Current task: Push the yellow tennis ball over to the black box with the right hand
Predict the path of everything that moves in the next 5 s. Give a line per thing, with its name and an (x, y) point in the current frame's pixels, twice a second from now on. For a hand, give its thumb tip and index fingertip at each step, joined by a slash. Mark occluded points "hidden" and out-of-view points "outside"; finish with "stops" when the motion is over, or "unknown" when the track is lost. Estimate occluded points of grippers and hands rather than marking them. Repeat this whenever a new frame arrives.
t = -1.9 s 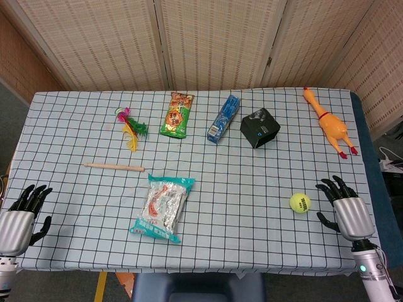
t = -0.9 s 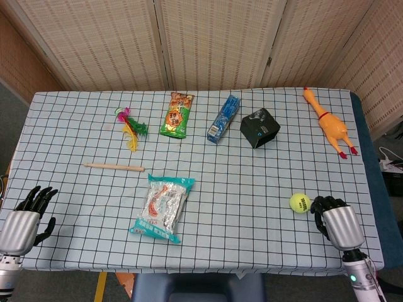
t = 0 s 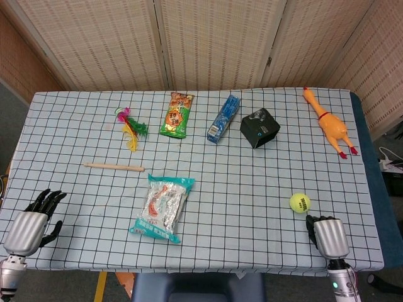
yellow tennis ball: (300, 203) (300, 203) (300, 203) (299, 197) (298, 190) (295, 183) (293, 176) (293, 173) (292, 168) (290, 163) (290, 159)
right hand: (308, 216)/(312, 225) (307, 213)/(311, 222) (305, 208)/(310, 218) (302, 202)/(307, 211) (299, 195)/(304, 203) (296, 187)/(301, 195) (292, 181)/(298, 188) (293, 178)/(299, 185) (293, 173)/(298, 180) (289, 167)/(295, 172) (289, 164)/(295, 169)

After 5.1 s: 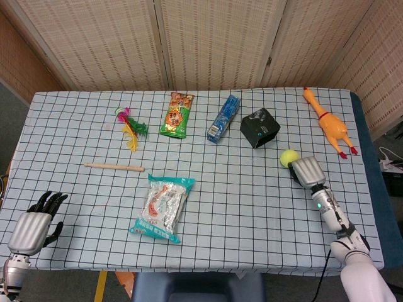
yellow tennis ball: (290, 159) (290, 154) (288, 151) (287, 150) (287, 150) (287, 150) (287, 149) (285, 148) stops
right hand: (290, 164)/(295, 169) (288, 160)/(293, 164) (281, 157)/(287, 160) (288, 158)/(293, 162) (298, 155)/(303, 159) (300, 151)/(305, 155) (298, 150)/(302, 154) (292, 150)/(296, 153) (289, 149)/(292, 152) (292, 148)/(294, 149) (288, 152)/(285, 146)

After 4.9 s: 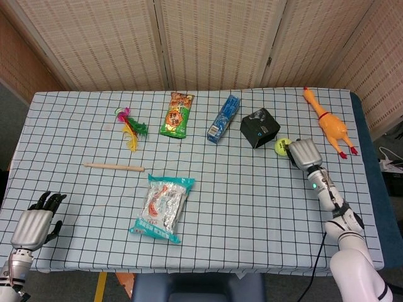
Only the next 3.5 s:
yellow tennis ball: (284, 147) (280, 142) (274, 134) (274, 134) (273, 133) hidden hidden hidden
right hand: (287, 150)/(285, 147) (290, 159)/(284, 146) (286, 165)/(276, 139) (284, 165)/(274, 138) (280, 164)/(271, 136) (279, 163)/(270, 136) (285, 166)/(277, 144) (293, 170)/(290, 155)

